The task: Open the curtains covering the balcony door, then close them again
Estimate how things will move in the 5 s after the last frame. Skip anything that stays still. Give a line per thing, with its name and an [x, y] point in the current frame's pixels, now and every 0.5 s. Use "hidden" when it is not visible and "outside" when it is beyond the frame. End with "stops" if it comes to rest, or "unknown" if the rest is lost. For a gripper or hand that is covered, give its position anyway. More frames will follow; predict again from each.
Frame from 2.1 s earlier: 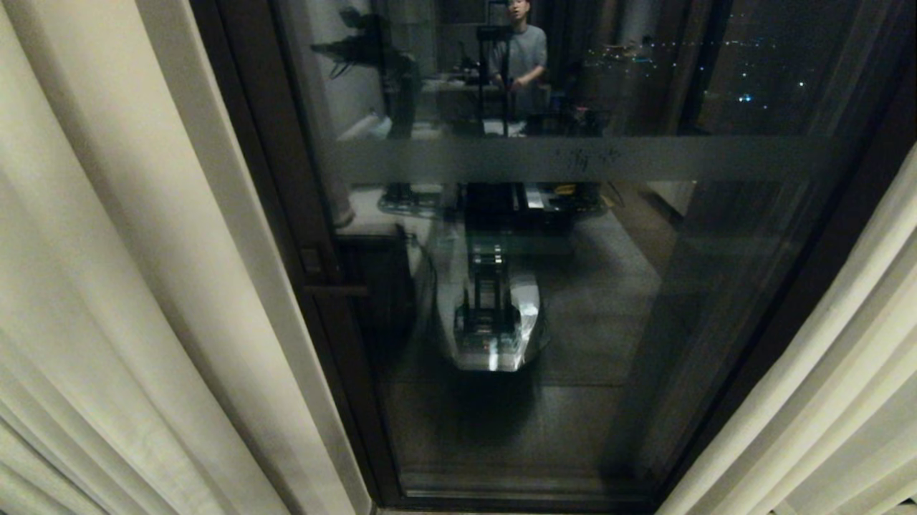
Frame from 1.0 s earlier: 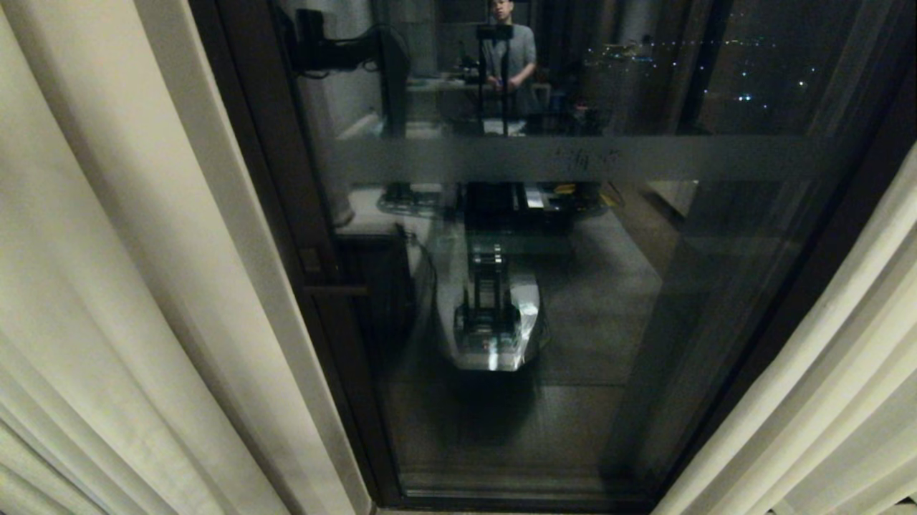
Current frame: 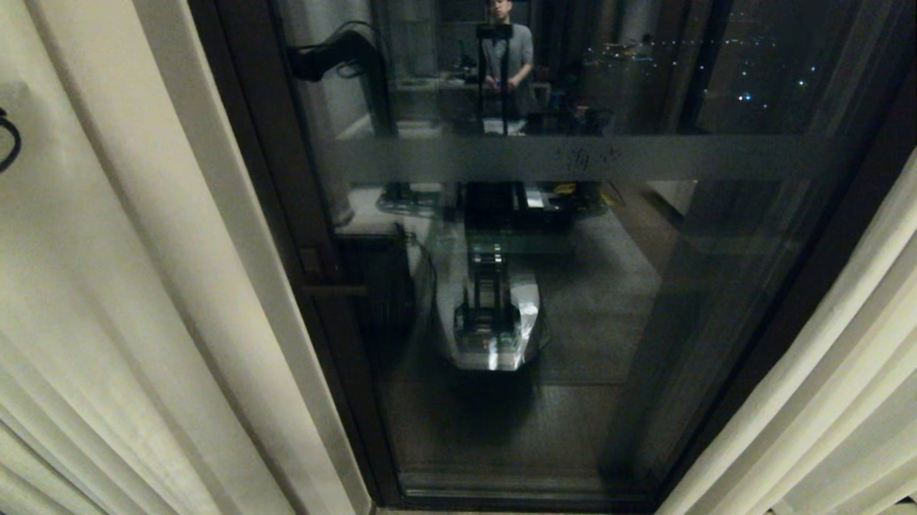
white sheer curtain panel: [109, 312] [112, 307] [116, 303] [125, 294] [137, 286] [145, 284] [152, 282] [151, 281] [143, 283] [148, 282] [152, 283]
white sheer curtain panel: [840, 401] [840, 401] [840, 401] [840, 401] [840, 401] [840, 401] [840, 401] [835, 385] [820, 339] [795, 301] [760, 277]
robot's left gripper: outside [6, 113] [9, 80] [23, 55] [100, 17] [139, 35] [141, 31] [145, 32] [152, 37] [155, 41] [157, 43]

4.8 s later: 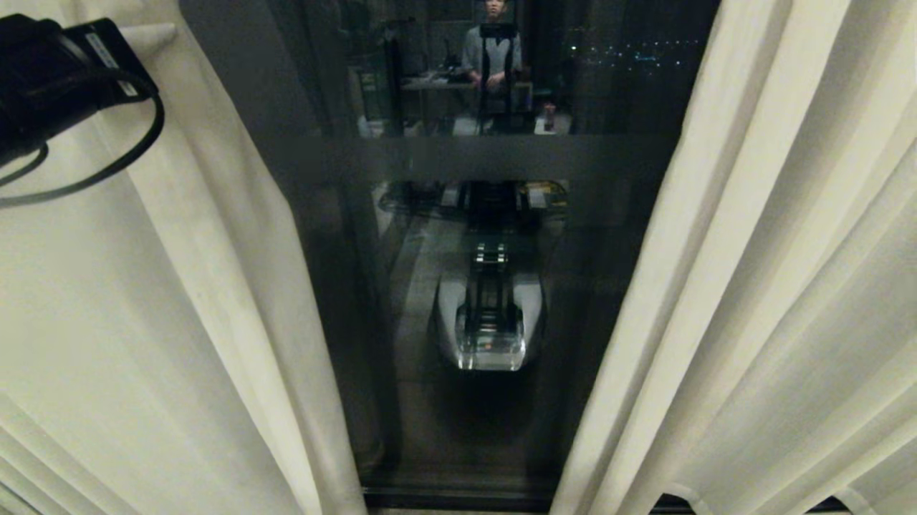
white sheer curtain panel: [774, 283] [738, 268] [702, 257] [665, 250] [628, 245] [601, 243] [587, 240] stops
robot's left gripper: [155, 42] [158, 42] [162, 41] [167, 40] [169, 42] [162, 39] [153, 41] [161, 39] [143, 34] [79, 10] outside

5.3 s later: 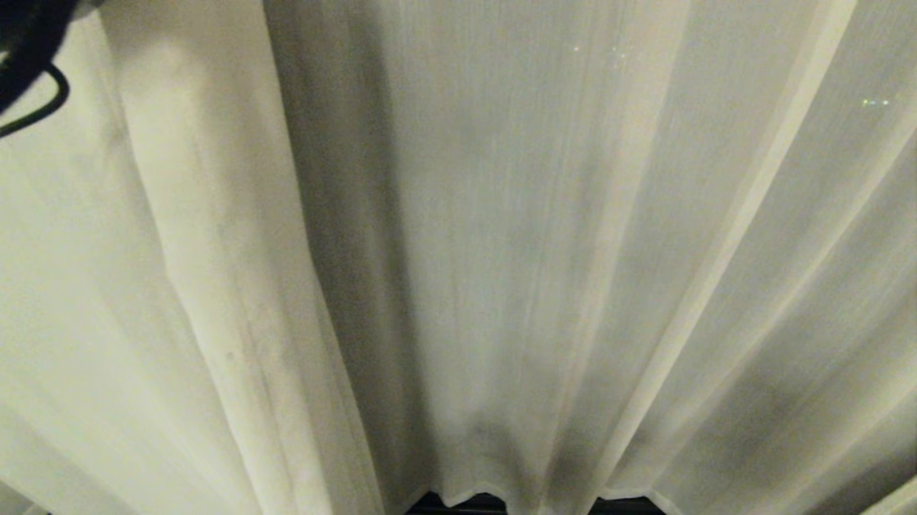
white sheer curtain panel: [159, 275] [188, 273] [216, 271] [231, 270] [196, 274] [176, 276] [155, 286] [134, 300] [116, 318] [103, 335] [106, 327]
white sheer curtain panel: [580, 240] [583, 240] [585, 240] [587, 240] [587, 240] [582, 240] [574, 240] [566, 239] [554, 238] [539, 236] [542, 236]
robot's left gripper: outside [419, 13] [498, 63] [414, 74] [340, 89] [321, 90] [219, 87] [32, 191] outside [34, 462] outside

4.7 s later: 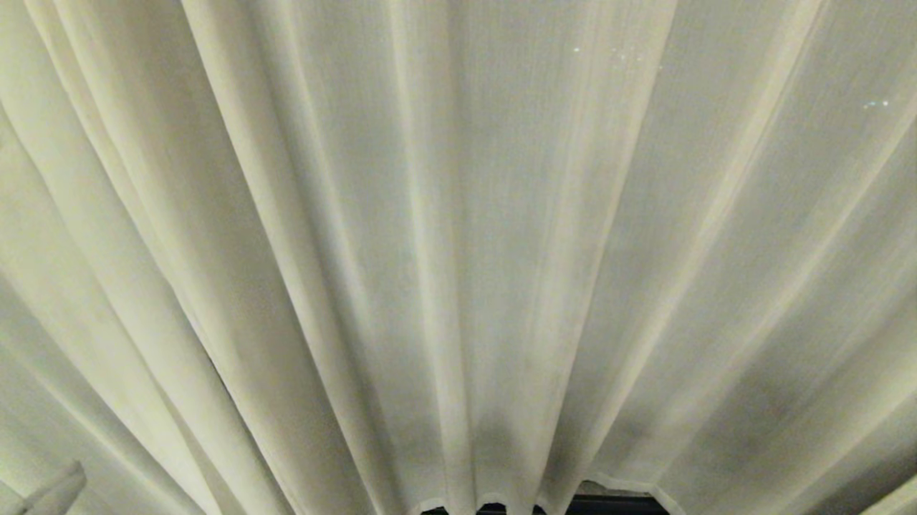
robot's left gripper: [52, 508] outside outside outside outside outside outside outside outside outside outside

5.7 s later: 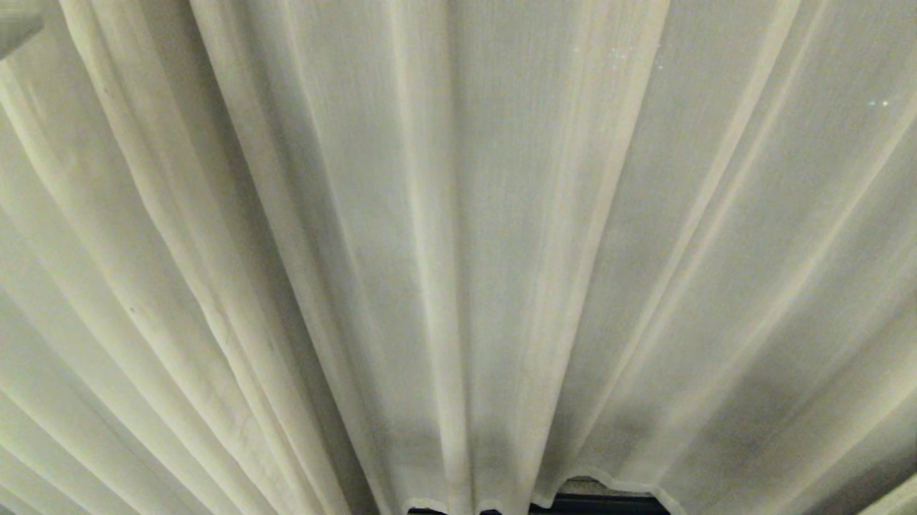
white sheer curtain panel: [109, 322] [109, 321] [112, 314] [117, 308] [110, 318] [90, 363] [61, 434] [47, 457] [57, 436] [80, 399] [95, 372]
white sheer curtain panel: [545, 236] [545, 236] [554, 236] [570, 237] [552, 237] [519, 238] [483, 243] [472, 245] [479, 243] [497, 239] [513, 236]

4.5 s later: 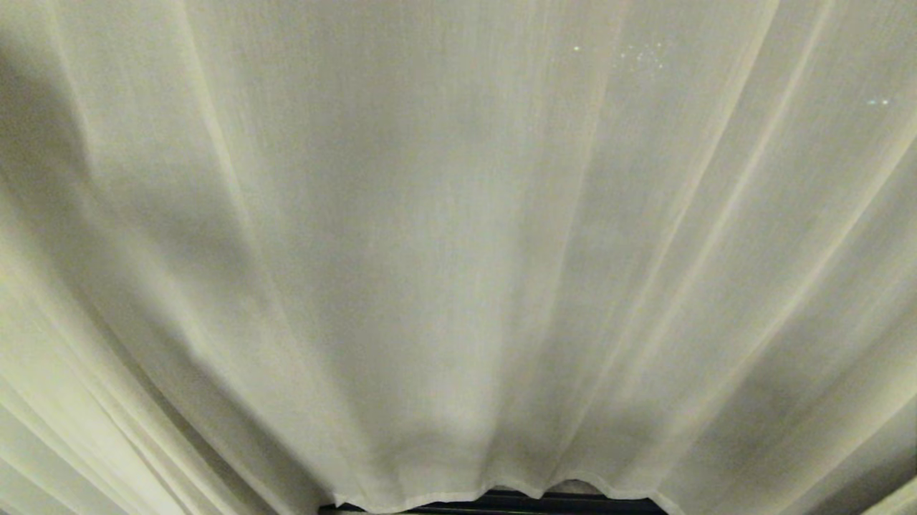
white sheer curtain panel: [79, 401] [94, 374] [90, 372] [86, 380] stops
robot's left gripper: outside outside outside outside outside [51, 487] outside outside stops

